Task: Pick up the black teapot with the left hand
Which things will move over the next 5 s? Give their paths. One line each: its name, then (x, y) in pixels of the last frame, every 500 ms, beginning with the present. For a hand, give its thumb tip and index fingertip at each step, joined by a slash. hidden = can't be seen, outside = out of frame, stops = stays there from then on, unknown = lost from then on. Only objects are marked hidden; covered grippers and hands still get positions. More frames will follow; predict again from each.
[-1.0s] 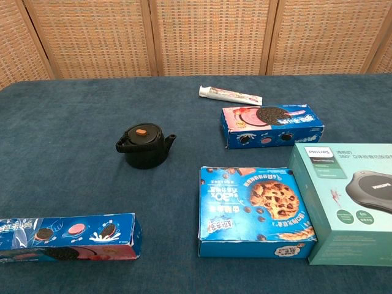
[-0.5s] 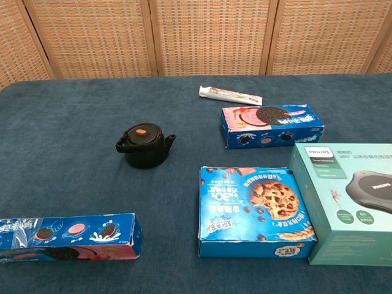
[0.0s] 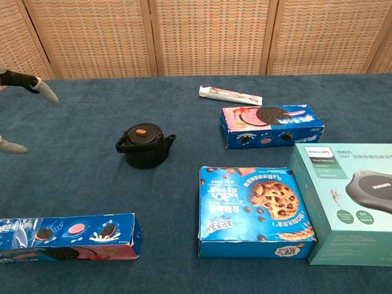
black teapot: (145, 146) (145, 146) (145, 146) (145, 146) (145, 146) (146, 147) (147, 148) (149, 149) (141, 158) (120, 165) (102, 151)
left robot hand: (27, 151)/(58, 103) (89, 146)/(103, 115) (118, 159)/(128, 132) (133, 167)/(141, 139) (137, 176)/(145, 147) (138, 185)/(144, 155) (140, 189)/(146, 162) (139, 190)/(130, 164) (146, 172)/(114, 140) (135, 142)/(96, 123) (111, 112)/(81, 113)

